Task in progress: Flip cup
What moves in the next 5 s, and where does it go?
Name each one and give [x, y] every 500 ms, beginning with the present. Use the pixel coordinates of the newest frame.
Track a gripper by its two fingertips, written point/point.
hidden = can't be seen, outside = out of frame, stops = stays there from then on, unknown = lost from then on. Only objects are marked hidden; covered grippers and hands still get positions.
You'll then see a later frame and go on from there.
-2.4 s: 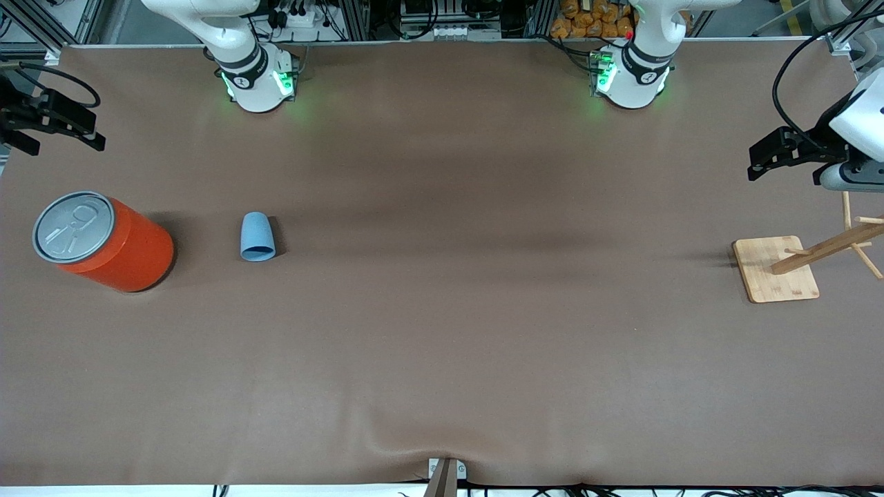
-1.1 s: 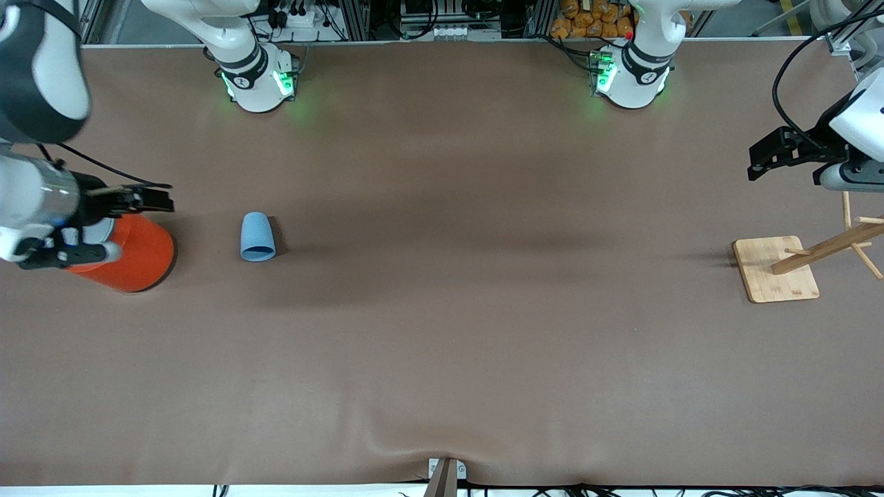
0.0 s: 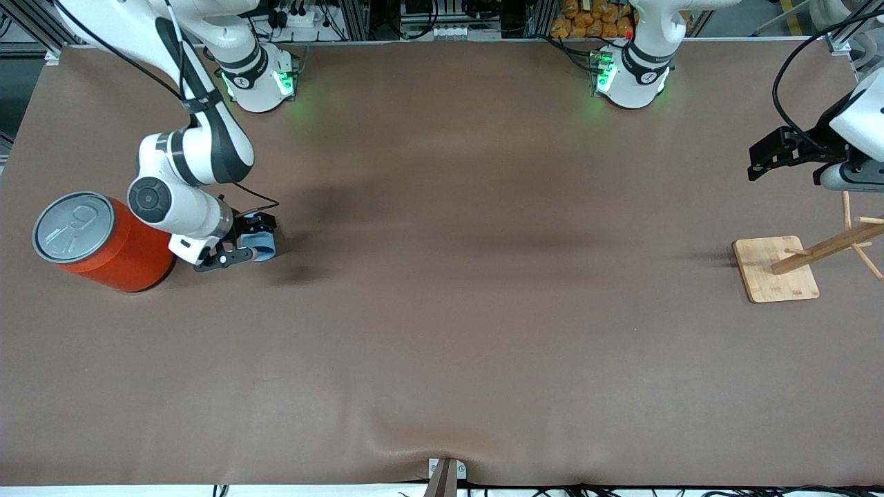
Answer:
blue cup: [257, 236] [256, 239] [256, 241] [267, 250] [352, 266] [430, 278] [462, 260] [471, 250] stops
robot's left gripper: [752, 176]/[812, 180] [752, 176]/[812, 180] [752, 176]/[812, 180] [752, 176]/[812, 180] [752, 176]/[812, 180] [753, 176]/[813, 179] [754, 176]/[814, 179] [758, 177]/[819, 180] [757, 186]/[815, 188] [733, 211]/[785, 212] [677, 230]/[719, 232]
robot's right gripper: [233, 239]/[268, 229] [236, 247]/[270, 235] [238, 253]/[266, 241] [251, 268]/[279, 250] [354, 301]/[377, 274] [442, 293]/[449, 261] [478, 271]/[477, 243] [484, 264]/[484, 236] stops

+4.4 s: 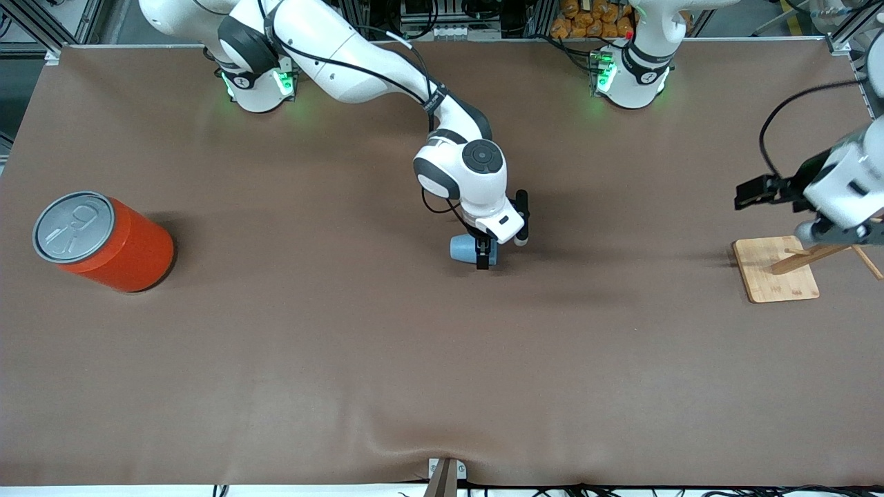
blue cup: [474, 248] [474, 248] [474, 248] [475, 245] [475, 244] [475, 244] [475, 244] [473, 240] [496, 255] hidden hidden
robot's left gripper: [739, 205]/[792, 206] [694, 229]/[739, 231] [600, 244]/[629, 243] [513, 256]/[541, 251] [483, 251]/[510, 243] [477, 247]/[503, 238] [465, 254]/[490, 244] [463, 253]/[478, 247] [481, 257]/[484, 256] [557, 302]/[559, 301] [625, 307]/[628, 306]
robot's right gripper: [483, 267]/[483, 235] [481, 268]/[482, 235] [469, 246]/[472, 210] [363, 299]/[385, 259] [202, 305]/[245, 269] [110, 243]/[165, 226] [96, 178]/[151, 185] [57, 149]/[110, 162] [50, 141]/[102, 153] stops

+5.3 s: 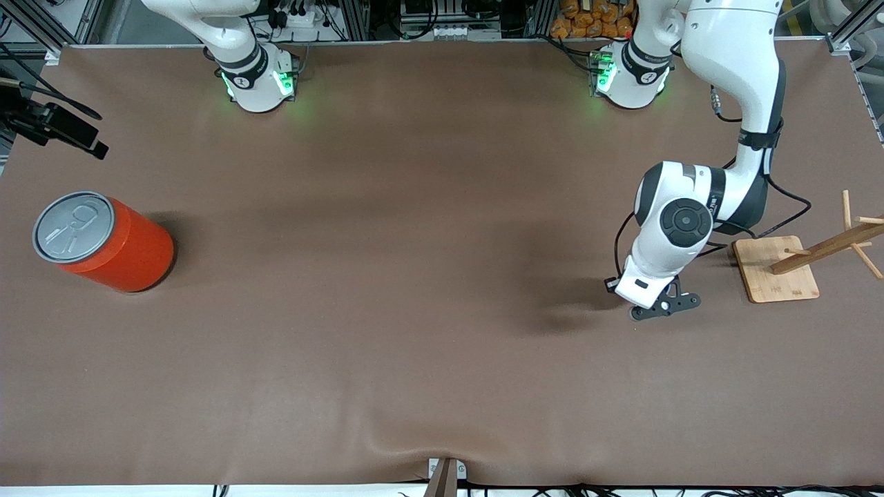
robot's left gripper: [625, 292]/[628, 292] [630, 287]/[634, 287] [646, 300]/[678, 292] [710, 265]/[758, 260] [730, 225]/[786, 226] [737, 189]/[798, 192] [746, 169]/[808, 171] [739, 156]/[801, 162] [750, 159]/[812, 166] [754, 167]/[816, 170] [759, 168]/[822, 170]

